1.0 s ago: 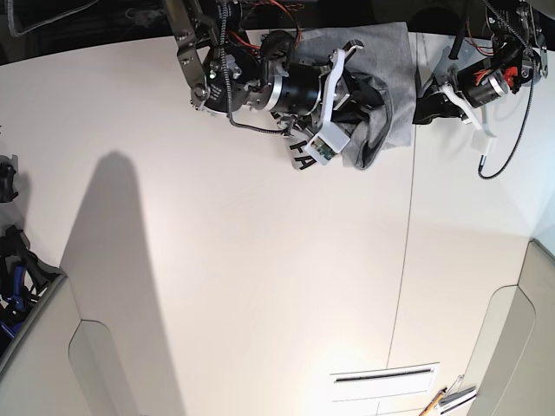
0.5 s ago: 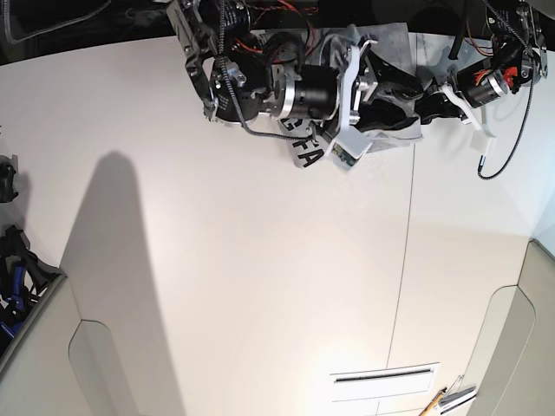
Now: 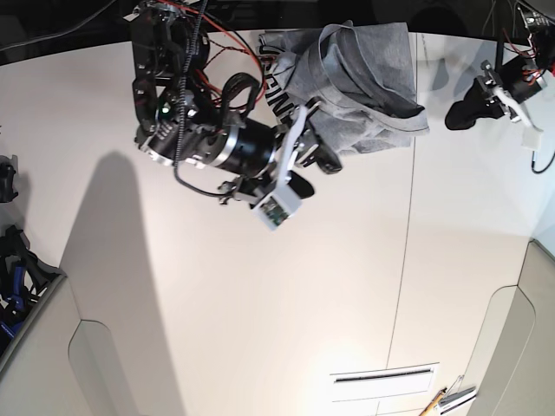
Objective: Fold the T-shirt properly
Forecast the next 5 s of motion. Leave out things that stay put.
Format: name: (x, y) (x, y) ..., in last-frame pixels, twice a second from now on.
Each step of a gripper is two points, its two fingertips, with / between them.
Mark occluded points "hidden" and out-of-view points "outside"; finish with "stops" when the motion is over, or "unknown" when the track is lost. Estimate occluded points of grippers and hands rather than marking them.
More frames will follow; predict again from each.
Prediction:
robot's left gripper: (451, 127)/(446, 126) (447, 97)/(438, 90) (367, 40)/(355, 25) (362, 41)/(348, 26) (351, 40)/(344, 32) (363, 42)/(362, 40) (412, 48)/(411, 47) (428, 45)/(417, 36) (467, 133)/(453, 123) (427, 148)/(412, 138) (428, 144)/(413, 134)
robot's right gripper: (327, 177)/(303, 196) (246, 197)/(220, 209) (249, 197)/(224, 209) (249, 197)/(224, 209) (249, 197)/(224, 209) (249, 197)/(224, 209) (249, 197)/(224, 209) (249, 197)/(224, 209) (281, 181)/(280, 181) (306, 143)/(305, 144) (311, 146)/(311, 146)

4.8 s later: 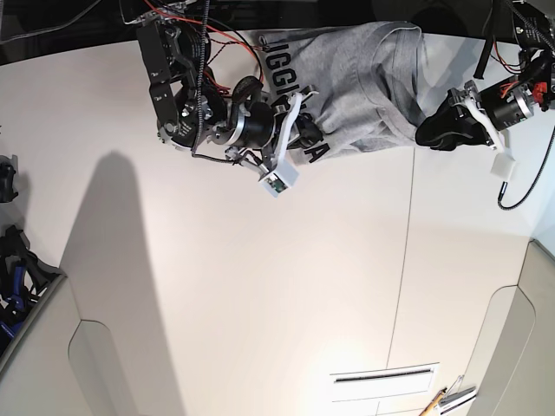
grey printed T-shirt: (346, 88) (347, 88) (369, 99) (375, 102) (375, 102) (323, 150) (201, 190) (113, 159) (100, 153) stops
robot's left gripper: (427, 146)/(412, 136) (422, 142)/(421, 141) (460, 160)/(459, 160) (498, 172)/(492, 170) (525, 170)/(525, 170) (525, 170)/(524, 170) (524, 170)/(524, 170) (524, 172)/(524, 172) (524, 175)/(524, 175) (545, 122)/(545, 121) outside
robot's right gripper: (310, 145)/(310, 145) (311, 146)/(311, 146) (308, 156)/(308, 156) (327, 192)/(327, 192) (371, 123)/(371, 123) (327, 147)/(327, 148) (176, 177)/(175, 177) (81, 137)/(81, 137) (57, 227)/(56, 226) (81, 145)/(80, 145) outside

